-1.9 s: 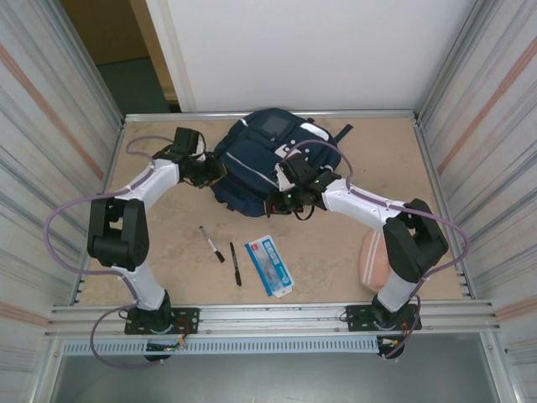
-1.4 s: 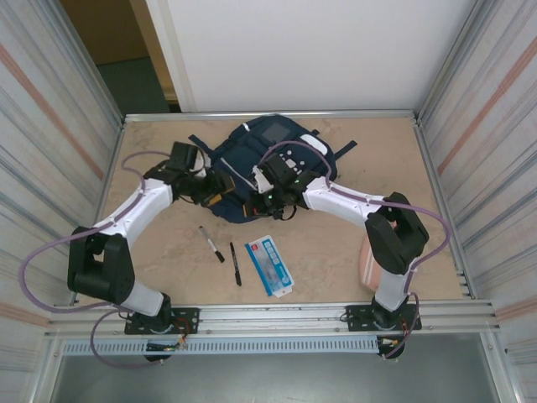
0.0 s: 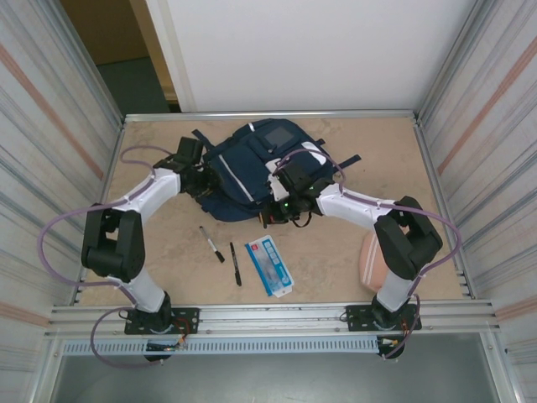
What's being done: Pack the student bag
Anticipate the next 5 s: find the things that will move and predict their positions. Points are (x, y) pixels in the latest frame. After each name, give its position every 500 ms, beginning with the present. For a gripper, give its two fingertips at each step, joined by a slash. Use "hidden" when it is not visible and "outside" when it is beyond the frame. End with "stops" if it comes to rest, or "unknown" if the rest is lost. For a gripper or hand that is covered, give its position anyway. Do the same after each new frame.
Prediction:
robot's left gripper: (197, 188)/(205, 184) (192, 200)/(208, 191) (208, 209)/(215, 203) (206, 207)/(206, 207) (214, 208)/(214, 208) (196, 205)/(209, 198) (215, 197)/(229, 192) (215, 198)/(231, 194) (213, 201)/(225, 197) (216, 194)/(225, 191) (216, 195)/(227, 192)
robot's right gripper: (262, 219)/(262, 219) (243, 212)/(243, 212) (240, 217)/(240, 217) (262, 220)/(262, 220) (281, 217)/(281, 217) (303, 211)/(310, 210) (316, 196)/(332, 193) (319, 200)/(335, 197) (315, 203)/(331, 199) stops

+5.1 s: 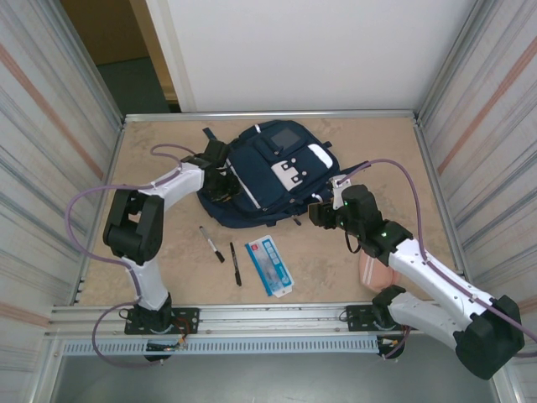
navy blue backpack: (267, 175) (268, 173) (268, 172) (270, 173) (271, 174) (272, 174) (274, 175) (276, 176) (287, 178) (300, 180) (306, 179)
robot's left gripper: (219, 194)/(225, 192) (228, 174)/(228, 174) (236, 172)/(236, 172) (242, 171)/(242, 171) (240, 173)/(240, 173) (239, 174)/(239, 174) (237, 173)/(238, 173) (237, 177)/(237, 177) (250, 182)/(250, 182) (259, 186)/(265, 183) (230, 215)/(237, 211)
robot's right gripper: (312, 204)/(328, 200) (315, 178)/(331, 178) (303, 197)/(316, 201) (306, 199)/(317, 202) (310, 197)/(311, 197) (309, 200)/(309, 200) (301, 197)/(302, 197) (278, 208)/(278, 208) (268, 205)/(269, 205) (296, 205)/(296, 205) (294, 204)/(294, 204)

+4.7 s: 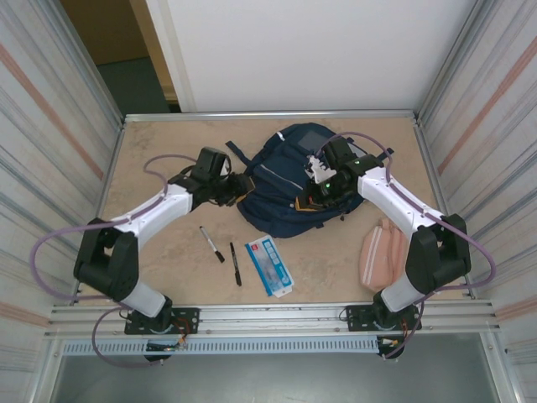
navy blue backpack: (304, 180) (308, 179) (311, 178) (310, 180) (310, 182) (315, 182) (316, 182) (315, 182) (316, 183) (318, 184) (282, 179)
robot's left gripper: (233, 192)/(241, 187) (247, 213)/(247, 212) (273, 213)/(274, 213) (232, 199)/(236, 197) (235, 196)/(241, 194) (272, 205)/(272, 205) (234, 195)/(241, 193) (240, 184)/(251, 181) (245, 191)/(245, 191) (258, 200)/(258, 200) (230, 201)/(230, 201)
robot's right gripper: (298, 206)/(298, 206) (289, 202)/(289, 202) (281, 192)/(281, 192) (277, 187)/(278, 187) (277, 190)/(277, 190) (272, 187)/(273, 187) (272, 183)/(273, 183) (274, 185)/(274, 185) (276, 180)/(276, 180) (280, 174)/(280, 174) (240, 169)/(240, 169)

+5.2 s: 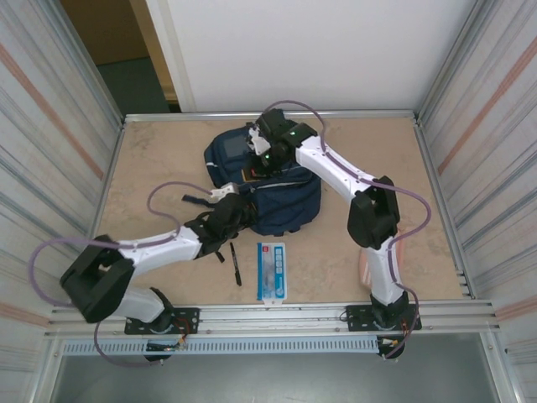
robot's left gripper: (240, 204)/(240, 204) (249, 203)/(261, 203) (255, 192)/(268, 194) (258, 200)/(272, 202) (244, 201)/(257, 195) (250, 199)/(263, 191) (250, 202)/(263, 194) (252, 198)/(263, 191) (261, 201)/(262, 201) (259, 199)/(260, 199) (256, 195)/(256, 195)
robot's right gripper: (245, 176)/(245, 176) (277, 181)/(277, 181) (277, 186)/(279, 186) (287, 186)/(295, 188) (305, 181)/(314, 184) (306, 182)/(316, 184) (306, 180)/(316, 182) (308, 179)/(318, 181) (307, 181)/(318, 183) (300, 186)/(311, 189) (285, 188)/(293, 181)

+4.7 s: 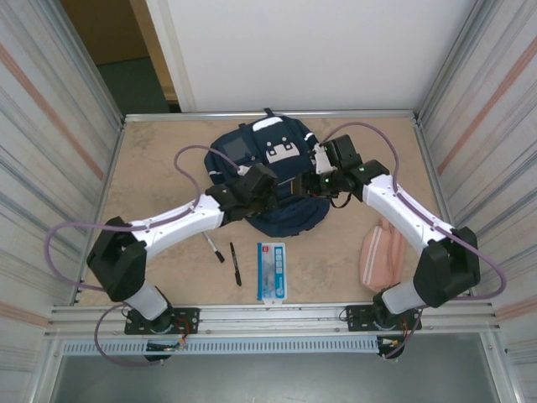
navy blue backpack: (271, 174) (270, 177) (268, 179) (268, 181) (270, 188) (269, 189) (270, 187) (274, 186) (283, 181) (289, 177) (290, 177)
robot's left gripper: (259, 193)/(259, 193) (251, 193)/(252, 193) (254, 196)/(254, 196) (241, 195)/(242, 195) (204, 185)/(205, 185) (203, 171)/(204, 171) (188, 181)/(198, 178) (219, 209)/(227, 204) (230, 180)/(237, 175) (207, 199)/(216, 194) (212, 195)/(222, 192)
robot's right gripper: (293, 187)/(305, 189) (284, 200)/(288, 187) (276, 210)/(274, 198) (277, 202)/(277, 201) (283, 190)/(283, 189) (280, 182)/(280, 181) (275, 180)/(275, 179) (281, 147)/(281, 147) (283, 147)/(283, 147) (272, 192)/(273, 190) (270, 194)/(274, 182)

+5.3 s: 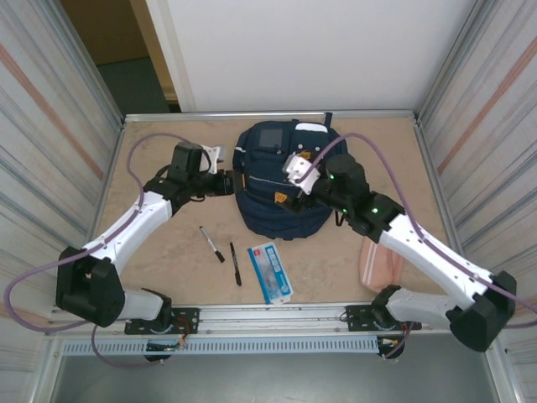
pink pencil case: (382, 258) (382, 258) (382, 258) (375, 254) (368, 251) (362, 248) (359, 247) (344, 248) (337, 248) (330, 243) (316, 203)
robot's left gripper: (222, 180)/(233, 180) (235, 185)/(246, 190) (213, 213)/(225, 216) (211, 212)/(223, 213) (251, 217)/(261, 222) (314, 225)/(321, 235) (334, 236)/(340, 247) (321, 245)/(325, 254) (317, 247)/(319, 251) (318, 234)/(321, 242) (267, 151)/(283, 180)
robot's right gripper: (278, 189)/(296, 159) (333, 177)/(361, 176) (349, 199)/(376, 213) (361, 227)/(378, 247) (332, 217)/(347, 234) (371, 204)/(385, 228) (374, 238)/(381, 250) (354, 227)/(368, 241) (351, 235)/(359, 244) (342, 231)/(342, 231) (334, 190)/(334, 190)

